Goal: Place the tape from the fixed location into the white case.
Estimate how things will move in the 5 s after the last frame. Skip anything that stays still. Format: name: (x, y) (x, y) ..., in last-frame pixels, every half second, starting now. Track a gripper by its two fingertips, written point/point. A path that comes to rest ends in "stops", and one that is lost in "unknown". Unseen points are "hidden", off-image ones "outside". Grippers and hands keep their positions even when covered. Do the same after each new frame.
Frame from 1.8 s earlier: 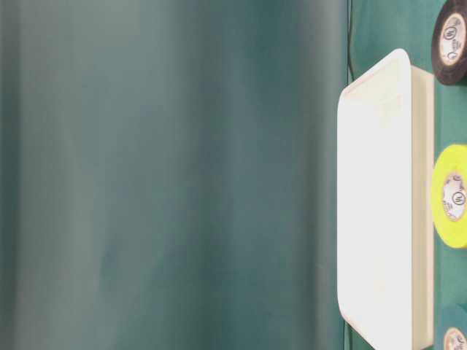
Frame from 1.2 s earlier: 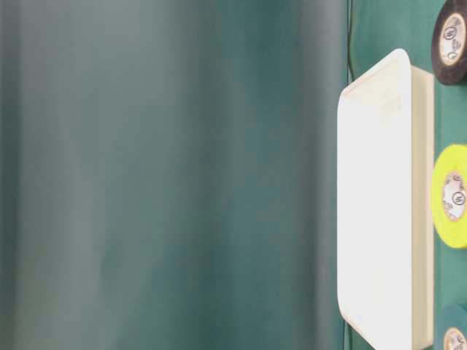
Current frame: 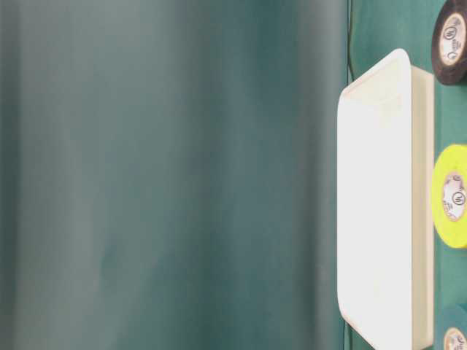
robot's left gripper: outside outside outside (63, 282)/(5, 341) (15, 123)/outside outside outside outside outside outside outside

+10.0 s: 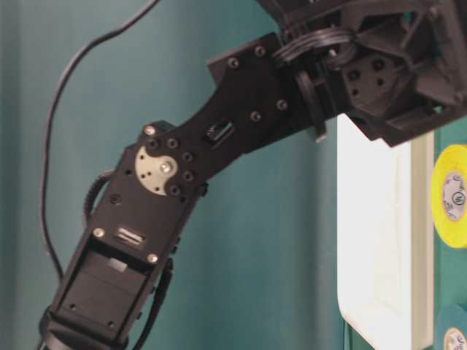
white tape roll: hidden (464, 51) (339, 44) (231, 41) (82, 51) (59, 52) (58, 52) (68, 59) (95, 100) (124, 158) (133, 174)
robot's left gripper: outside outside (308, 10)/(319, 0) (194, 17)/(192, 9) (39, 34)/(21, 29) (14, 36)/outside (15, 36)/outside (16, 37)/outside (55, 96)/(44, 92) (100, 155)/(94, 150) (111, 172)/(106, 167)

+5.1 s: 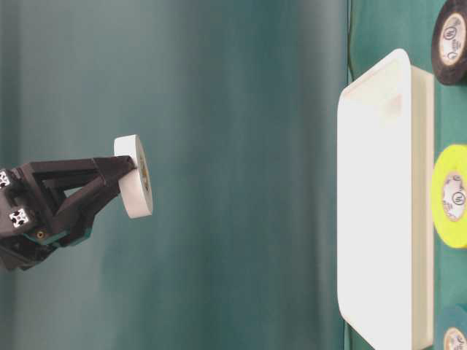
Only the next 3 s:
white tape roll: (134, 176) (166, 188) (228, 207) (305, 222) (365, 233) (370, 228) (386, 222)
robot's left gripper: (110, 173)/(105, 167) (119, 176)/(114, 171) (211, 204)/(211, 200) (314, 226)/(319, 221) (349, 225)/(355, 220) (345, 221)/(351, 215) (337, 225)/(357, 206)

